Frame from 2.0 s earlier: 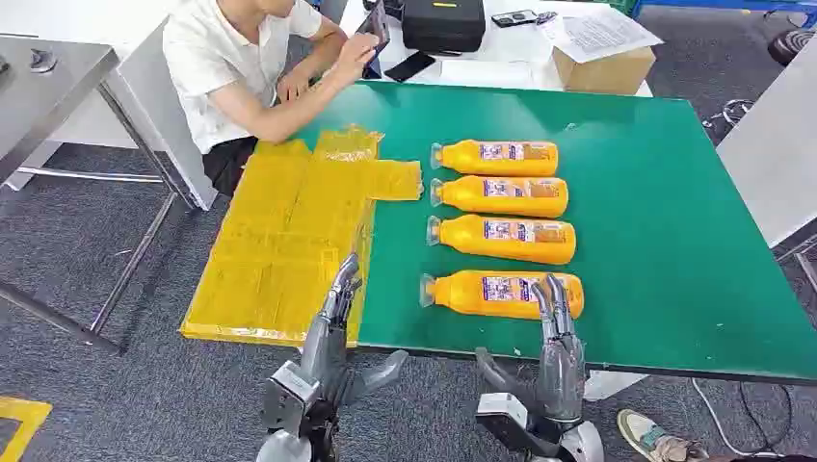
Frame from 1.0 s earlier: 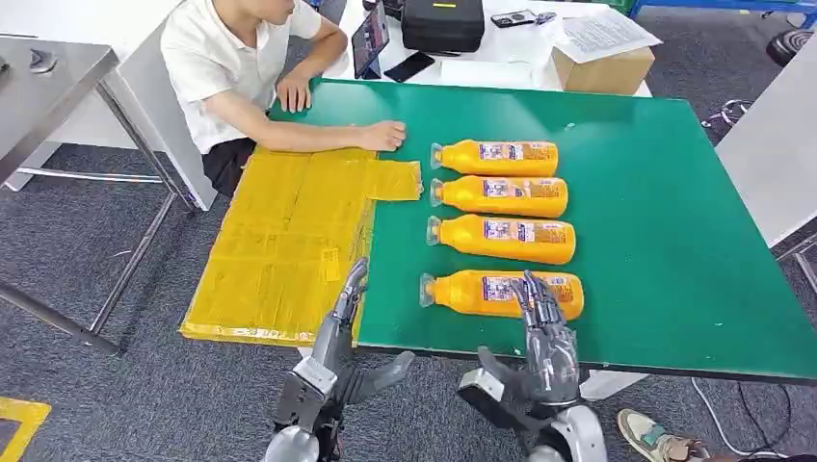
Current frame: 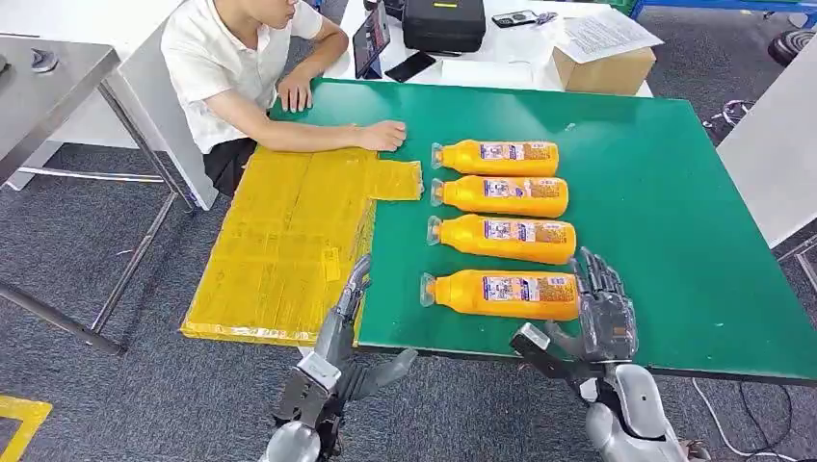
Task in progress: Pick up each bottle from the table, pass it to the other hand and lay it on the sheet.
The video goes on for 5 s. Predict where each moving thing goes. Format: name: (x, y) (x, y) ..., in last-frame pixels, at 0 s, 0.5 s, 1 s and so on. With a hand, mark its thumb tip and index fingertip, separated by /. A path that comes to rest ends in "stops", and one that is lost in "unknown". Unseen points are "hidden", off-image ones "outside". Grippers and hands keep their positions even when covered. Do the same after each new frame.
orange detergent bottle: (506, 294) (506, 289) (506, 291) (507, 291) (499, 283) (492, 275) (484, 259) (414, 287) (369, 299) (356, 294) (356, 286)
left robot hand: (415, 351)/(369, 255) (416, 349)/(370, 253) (418, 349)/(372, 254) (414, 347)/(368, 254) (393, 335)/(346, 251) (372, 323)/(324, 249) (370, 332)/(334, 259) (383, 342)/(350, 267) (382, 331)/(346, 269) (376, 319)/(341, 266) (372, 311)/(336, 264)
right robot hand: (549, 324)/(573, 259) (538, 315)/(556, 250) (537, 320)/(554, 261) (538, 322)/(552, 266) (532, 324)/(547, 267) (526, 326)/(542, 268) (500, 320)/(527, 266) (444, 347)/(460, 283) (408, 362)/(417, 292) (393, 369)/(401, 288) (385, 373)/(395, 286)

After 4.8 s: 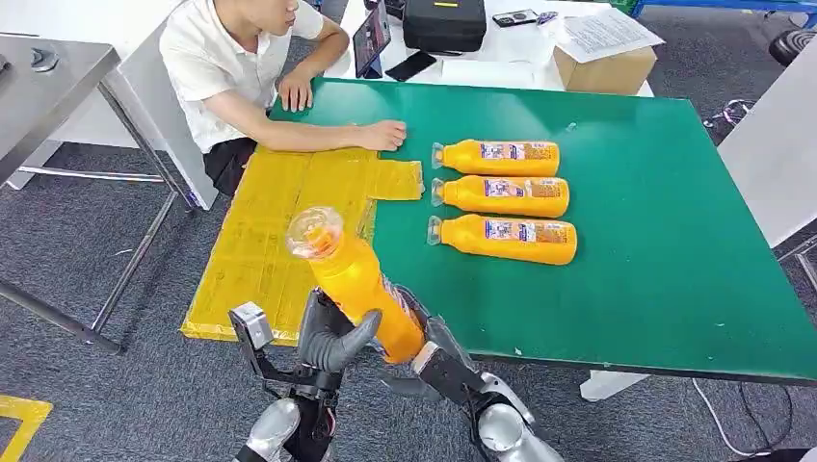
orange detergent bottle: (359, 287) (351, 283) (334, 268) (342, 260) (345, 286) (334, 276) (323, 265) (313, 255) (315, 206) (317, 157) (318, 128)
orange detergent bottle: (506, 239) (506, 239) (506, 239) (506, 239) (506, 239) (510, 259) (514, 279) (518, 299) stops
left robot hand: (377, 313)/(340, 265) (366, 308)/(332, 262) (356, 298)/(306, 254) (357, 294)/(314, 241) (368, 304)/(361, 257) (355, 297)/(324, 234) (342, 291)/(287, 211) (329, 285)/(250, 189) (331, 294)/(251, 192) (332, 303)/(251, 195) (340, 311)/(263, 199)
right robot hand: (386, 380)/(394, 286) (384, 361)/(396, 287) (590, 352)/(642, 296) (728, 373)/(798, 345) (715, 347)/(794, 300) (650, 342)/(724, 292) (586, 337)/(654, 285) (521, 332)/(583, 277) (528, 328)/(573, 269) (536, 324)/(562, 261) (541, 321)/(557, 260)
human hand on the right: (397, 124)/(406, 130) (397, 124)/(406, 130) (397, 124)/(406, 130) (398, 124)/(407, 130) (396, 123)/(405, 129) (386, 163)/(390, 176) (376, 203)/(376, 222) (366, 244)/(361, 269) (369, 214)/(368, 233) (371, 184)/(374, 197) (373, 166)/(378, 175)

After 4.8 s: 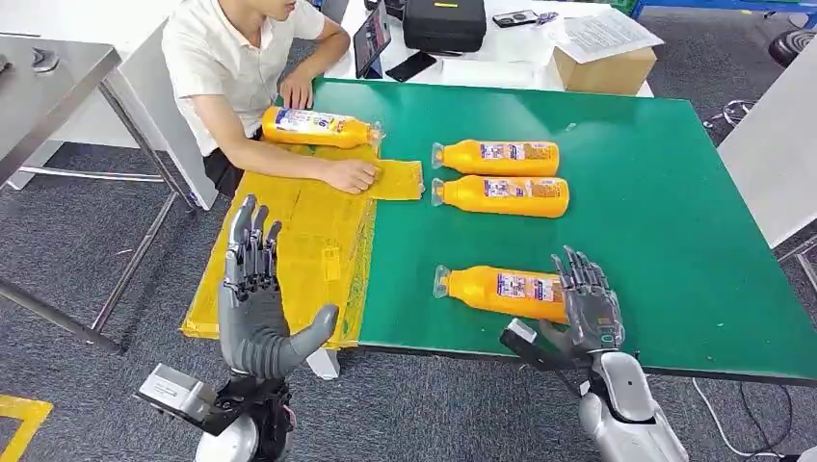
orange detergent bottle: (516, 294) (518, 291) (520, 288) (493, 289) (454, 283) (421, 271) (380, 283) (364, 296) (349, 292) (334, 288) (328, 278)
left robot hand: (333, 309)/(251, 197) (349, 315)/(281, 202) (365, 322)/(310, 208) (367, 333)/(335, 247) (381, 349)/(357, 273) (408, 365)/(379, 278) (411, 345)/(370, 273) (397, 329)/(361, 269) (381, 322)/(343, 264) (365, 314)/(325, 259) (353, 305)/(324, 249)
right robot hand: (540, 322)/(555, 257) (543, 319)/(559, 264) (545, 316)/(563, 272) (514, 333)/(531, 283) (471, 339)/(489, 281) (434, 331)/(457, 272) (403, 339)/(416, 277) (389, 354)/(398, 285) (402, 351)/(413, 283) (415, 348)/(428, 281) (494, 323)/(492, 273)

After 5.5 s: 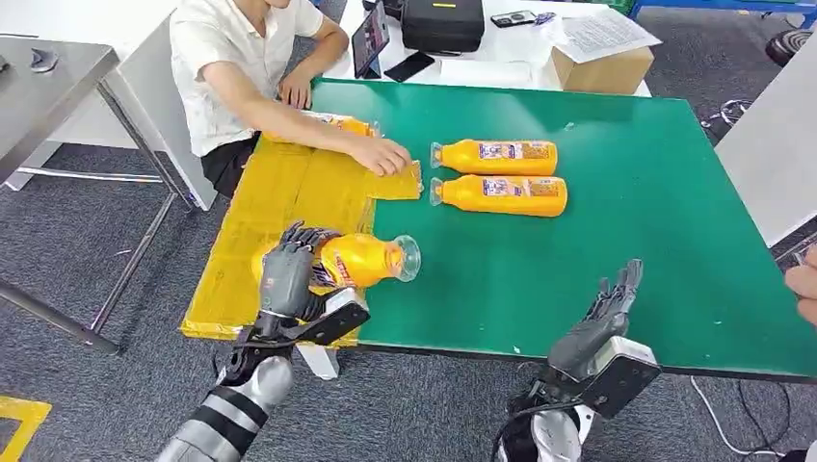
orange detergent bottle: (332, 262) (333, 267) (335, 273) (344, 282) (337, 246) (325, 199) (314, 152) stops
orange detergent bottle: (503, 195) (509, 201) (514, 217) (520, 273) (520, 285) (519, 285) (518, 285) (518, 285) (517, 280) (516, 282) (517, 268)
left robot hand: (340, 288)/(334, 232) (349, 291)/(346, 234) (364, 295)/(361, 232) (399, 311)/(389, 220) (396, 322)/(371, 221) (383, 332)/(341, 226) (370, 342)/(311, 231) (371, 342)/(315, 231) (377, 343)/(323, 231) (382, 339)/(336, 231) (384, 341)/(340, 234)
right robot hand: (605, 283)/(634, 262) (595, 277)/(625, 256) (580, 273)/(618, 252) (542, 281)/(628, 254) (538, 299)/(612, 261) (542, 321)/(590, 269) (546, 342)/(568, 277) (554, 336)/(578, 272) (551, 314)/(568, 246) (539, 306)/(550, 251) (539, 304)/(551, 251)
human hand on the right: (406, 153)/(410, 165) (441, 179)/(437, 192) (467, 205)/(459, 221) (462, 237)/(464, 255) (427, 229)/(430, 246) (385, 211)/(388, 226) (343, 193)/(345, 205) stops

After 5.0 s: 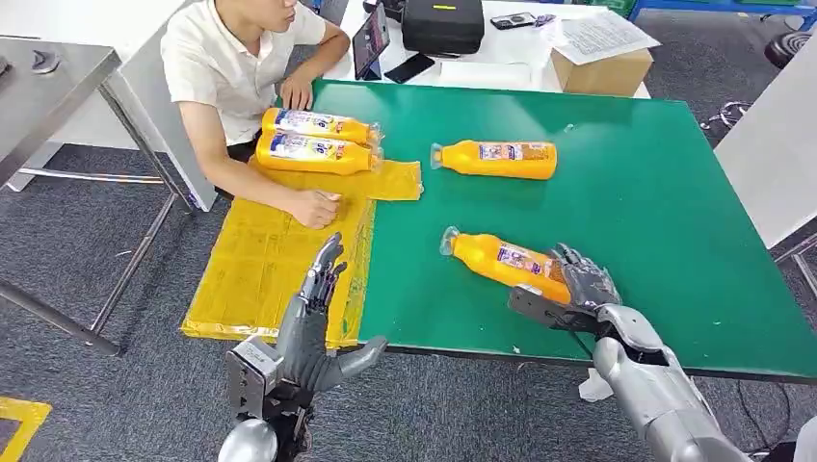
orange detergent bottle: (517, 268) (517, 268) (513, 267) (503, 273) (450, 279) (387, 281) (370, 299) (373, 304) (361, 290) (349, 276) (354, 275)
orange detergent bottle: (498, 158) (498, 158) (498, 158) (498, 158) (498, 158) (498, 158) (498, 158) (498, 158) (498, 158) (499, 158) (504, 188)
left robot hand: (384, 341)/(340, 234) (392, 342)/(350, 235) (397, 345)/(360, 235) (394, 337)/(354, 235) (397, 331)/(355, 249) (414, 340)/(379, 270) (414, 345)/(388, 258) (408, 338)/(389, 263) (398, 322)/(373, 259) (387, 306)/(357, 255) (378, 304)/(359, 252)
right robot hand: (539, 304)/(551, 251) (544, 306)/(557, 257) (543, 318)/(557, 268) (531, 327)/(543, 275) (476, 345)/(490, 284) (415, 357)/(433, 287) (402, 374)/(414, 299) (403, 373)/(416, 300) (396, 372)/(405, 291) (389, 371)/(393, 282) (406, 362)/(416, 271)
human hand on the right: (338, 197)/(338, 207) (340, 197)/(338, 207) (336, 198)/(336, 208) (336, 197)/(336, 208) (334, 197)/(334, 208) (355, 178)/(355, 189) (412, 130)/(414, 142) (462, 138)/(460, 147) (463, 138)/(460, 147) (465, 139)/(460, 147) (467, 166)/(463, 175)

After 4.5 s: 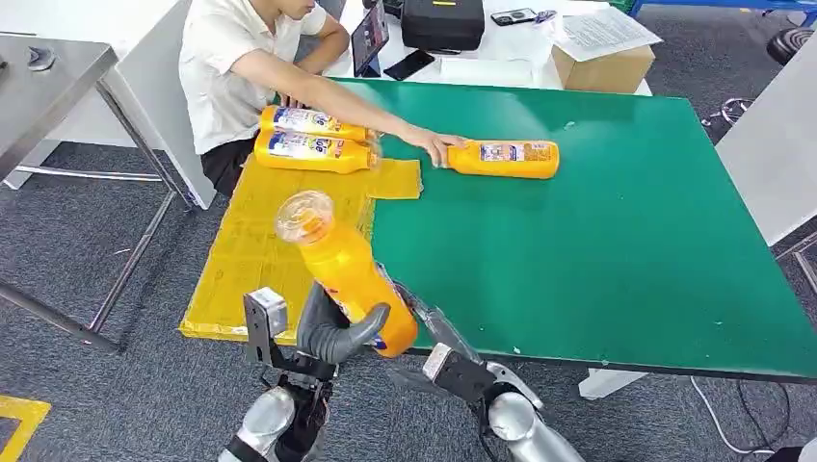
orange detergent bottle: (314, 152) (308, 161) (302, 170) (288, 177) (243, 177) (311, 145) stops
orange detergent bottle: (349, 276) (354, 275) (360, 274) (368, 275) (383, 286) (386, 281) (384, 281) (383, 282) (312, 224) (288, 174) (286, 172)
orange detergent bottle: (499, 158) (504, 188) (508, 218) (512, 241) (512, 241) (511, 239) (514, 248) (518, 258) (518, 254) (518, 257) (524, 261)
left robot hand: (387, 306)/(357, 255) (378, 304)/(359, 252) (369, 302)/(360, 249) (368, 302)/(366, 246) (398, 315)/(387, 243) (398, 308)/(391, 243) (398, 328)/(364, 235) (397, 348)/(337, 228) (390, 354)/(328, 230) (389, 366)/(332, 235) (400, 366)/(348, 232)
right robot hand: (389, 371)/(393, 282) (406, 362)/(416, 271) (423, 352)/(438, 260) (436, 345)/(454, 252) (434, 347)/(448, 258) (433, 348)/(446, 260) (470, 352)/(497, 273) (507, 355)/(548, 286) (528, 350)/(559, 287) (583, 345)/(596, 278) (576, 318)/(588, 253)
human hand on the right: (465, 139)/(460, 147) (467, 166)/(463, 175) (469, 192)/(467, 204) (442, 204)/(441, 220) (297, 158)/(296, 186) (354, 135)/(356, 160) (398, 196)/(401, 220) (442, 257)/(446, 280) (358, 214)/(356, 235) (331, 161)/(332, 185) (453, 217)/(461, 239)

